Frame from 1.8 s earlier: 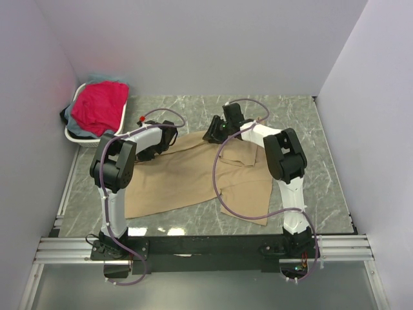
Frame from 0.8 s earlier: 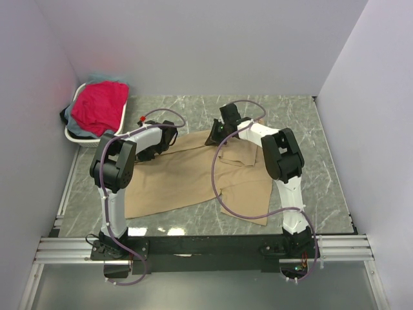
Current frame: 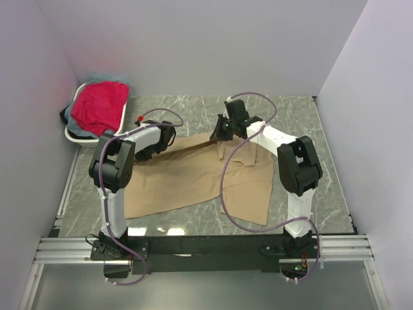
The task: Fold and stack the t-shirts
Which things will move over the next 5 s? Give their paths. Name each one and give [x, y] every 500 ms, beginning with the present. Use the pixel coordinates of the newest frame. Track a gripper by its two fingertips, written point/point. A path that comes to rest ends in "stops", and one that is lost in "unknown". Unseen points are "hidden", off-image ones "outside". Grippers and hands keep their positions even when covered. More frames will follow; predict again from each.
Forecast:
robot's left gripper: [128, 162]/[128, 162] [118, 163]/[133, 163] [118, 159]/[135, 158] [136, 155]/[156, 152] [135, 155]/[155, 153] [134, 152]/[153, 150] stops
robot's right gripper: [210, 139]/[210, 139] [214, 150]/[217, 151] [218, 142]/[226, 143] [239, 140]/[248, 143] [255, 148]/[262, 152] [249, 155]/[253, 157] [251, 151]/[252, 152] [249, 151]/[254, 154] [248, 159]/[253, 162] [248, 161]/[250, 163] [249, 153]/[249, 153]

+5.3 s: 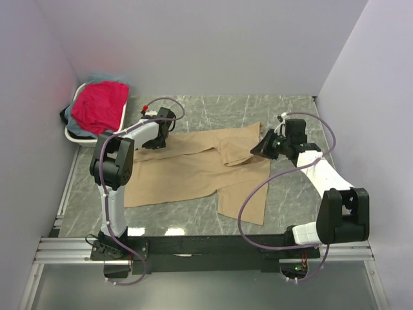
robot's left gripper: [133, 150]/[152, 148] [133, 150]/[152, 148] [133, 150]/[152, 148] [133, 150]/[152, 148] [133, 150]/[152, 148] [133, 150]/[152, 148] [133, 150]/[152, 148] [134, 150]/[153, 148] [149, 140]/[169, 137] [147, 146]/[167, 145] [154, 132]/[173, 133]
robot's right gripper: [252, 152]/[252, 152] [254, 161]/[259, 163] [226, 156]/[231, 157] [225, 163]/[231, 162] [222, 162]/[227, 161] [224, 161]/[224, 161] [215, 164]/[215, 164] [224, 154]/[236, 153] [230, 149]/[240, 152] [234, 147]/[242, 151] [239, 139]/[247, 145]

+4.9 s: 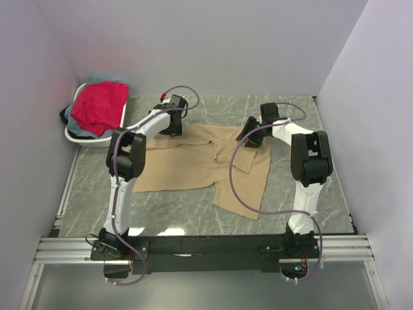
robot's left gripper: [152, 136]/[171, 136] [156, 131]/[175, 132] [153, 136]/[173, 137] [136, 149]/[158, 143] [130, 179]/[149, 168] [121, 190]/[138, 176] [120, 191]/[135, 175] [119, 186]/[131, 173] [124, 181]/[126, 178] stops
robot's right gripper: [237, 140]/[246, 146] [244, 136]/[253, 143] [256, 137]/[265, 143] [261, 151]/[271, 157] [260, 187]/[269, 194] [257, 199]/[266, 207] [253, 202]/[261, 209] [248, 203]/[254, 209] [248, 209]/[248, 209] [254, 193]/[254, 193] [261, 185]/[261, 185]

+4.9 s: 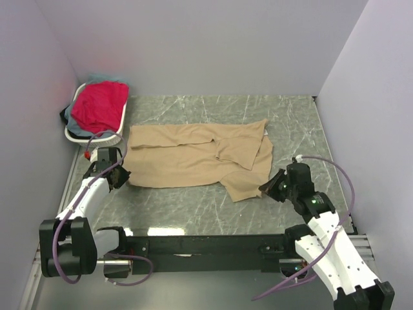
tan t-shirt: [203, 158] [202, 155] [201, 150] [200, 147] stops
robot's left gripper: [126, 178]/[126, 178] [126, 173]/[126, 173] [127, 165]/[127, 165] [128, 155]/[128, 155] [130, 149]/[130, 149] [122, 148]/[136, 135] [134, 138]/[151, 125] [151, 148]/[168, 138] stops
robot's right gripper: [260, 188]/[260, 188] [264, 175]/[264, 175] [264, 161]/[264, 161] [264, 149]/[264, 149] [260, 143]/[260, 143] [260, 130]/[266, 133] [249, 137]/[256, 141] [235, 159]/[242, 163] [232, 161]/[239, 165] [232, 164]/[237, 167] [233, 157]/[233, 157]

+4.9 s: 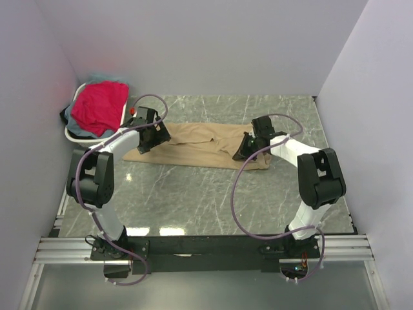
tan t-shirt: [200, 145] [200, 144] [200, 144] [200, 145] [199, 147] [203, 153] [214, 165] [221, 176] stops
robot's left gripper: [150, 150]/[168, 140] [150, 150]/[168, 141] [152, 143]/[170, 134] [159, 136]/[176, 129] [153, 146]/[171, 139] [162, 164]/[181, 158] [190, 189]/[210, 185] [197, 199]/[219, 199] [201, 125]/[221, 124] [216, 124]/[228, 121] [222, 126]/[229, 121]
robot's right gripper: [233, 158]/[233, 158] [231, 135]/[231, 135] [235, 125]/[244, 130] [237, 144]/[246, 149] [240, 142]/[249, 148] [245, 131]/[255, 135] [235, 122]/[247, 129] [237, 114]/[251, 123] [274, 110]/[288, 123] [273, 132]/[284, 145] [267, 137]/[278, 151]

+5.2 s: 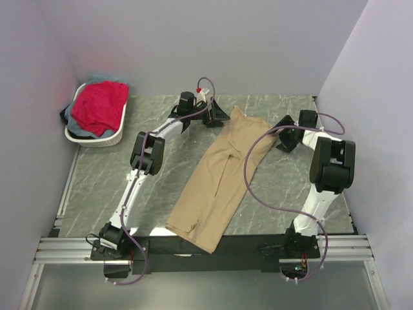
tan t-shirt: [221, 178] [221, 178] [218, 178] [217, 178] [216, 177] [215, 176] [211, 172] stops
robot's left gripper: [223, 125]/[230, 119] [224, 127]/[227, 125] [221, 125]/[231, 122] [213, 124]/[225, 123] [210, 124]/[221, 122] [214, 124]/[214, 124] [191, 121]/[191, 121] [179, 121]/[196, 117] [200, 105]/[215, 102] [202, 119]/[215, 116] [203, 119]/[215, 116]
robot's right gripper: [266, 134]/[276, 146] [255, 127]/[263, 137] [246, 124]/[253, 131] [245, 124]/[252, 131] [240, 122]/[248, 128] [233, 120]/[241, 126] [226, 111]/[237, 120] [238, 109]/[250, 118] [240, 118]/[252, 126] [240, 122]/[252, 130] [239, 123]/[251, 131]

